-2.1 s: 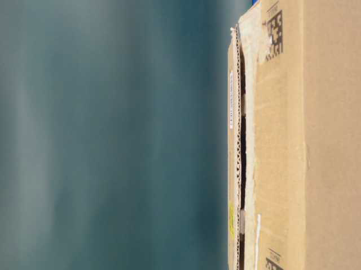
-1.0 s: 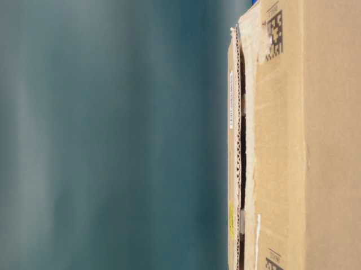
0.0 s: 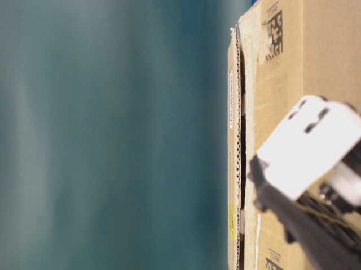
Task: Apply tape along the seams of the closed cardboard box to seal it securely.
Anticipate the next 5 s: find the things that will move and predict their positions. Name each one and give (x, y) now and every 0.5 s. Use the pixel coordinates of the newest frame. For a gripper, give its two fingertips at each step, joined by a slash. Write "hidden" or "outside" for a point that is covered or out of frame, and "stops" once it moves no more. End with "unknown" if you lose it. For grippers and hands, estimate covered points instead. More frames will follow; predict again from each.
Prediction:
strip of tan packing tape: hidden hidden hidden (258, 81) (190, 121) (210, 133) (230, 146) (239, 158) (239, 155) stops
left gripper: outside outside outside (195, 114)/(202, 123) (148, 143)/(155, 145) (185, 160)/(190, 165) (222, 178)/(225, 184) (242, 192)/(245, 197) (241, 186)/(245, 192) stops
right gripper: outside outside outside outside outside outside outside outside (129, 24)/(136, 23) (162, 80)/(170, 78) (206, 153)/(214, 149)

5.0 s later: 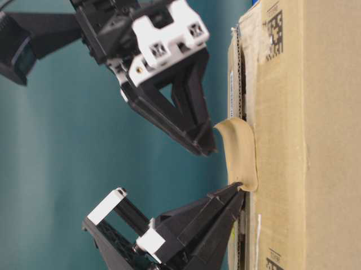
strip of tan packing tape: (240, 153) (249, 152) (252, 159) (250, 160) (249, 165) (248, 171) (249, 173) (247, 172) (245, 172) (245, 172) (249, 172)
left gripper: (240, 183)/(244, 190) (241, 183)/(245, 190) (215, 162)/(254, 202) (212, 163)/(248, 203) (213, 167)/(246, 208) (218, 173)/(250, 217) (217, 178)/(245, 219) (195, 181)/(214, 207) (174, 184)/(184, 196) (208, 174)/(215, 179) (233, 188)/(239, 193)
right gripper: (206, 155)/(215, 151) (243, 153)/(250, 149) (248, 154)/(255, 149) (249, 152)/(256, 148) (250, 152)/(258, 148) (251, 151)/(259, 147) (243, 151)/(250, 147) (216, 152)/(224, 149) (190, 154)/(197, 151) (211, 175)/(217, 172) (232, 159)/(238, 156)

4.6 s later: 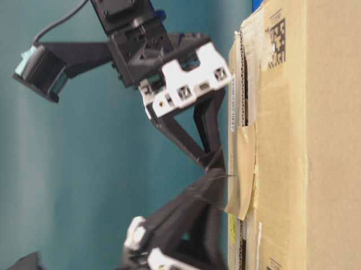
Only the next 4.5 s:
strip of tan packing tape: (245, 172) (250, 172) (255, 172) (247, 172) (253, 172) (255, 172) (257, 172) (253, 172) stops
left gripper: (219, 170)/(226, 175) (235, 191)/(241, 195) (250, 211)/(255, 215) (190, 193)/(197, 197) (248, 172)/(256, 176) (257, 184)/(264, 188) (259, 200)/(266, 204) (249, 218)/(255, 222) outside outside
right gripper: (219, 180)/(225, 177) (234, 155)/(240, 152) (250, 131)/(256, 128) (185, 136)/(193, 134) (240, 181)/(247, 178) (251, 166)/(258, 162) (257, 144)/(264, 140) (212, 89)/(219, 86) (139, 26)/(147, 24) outside

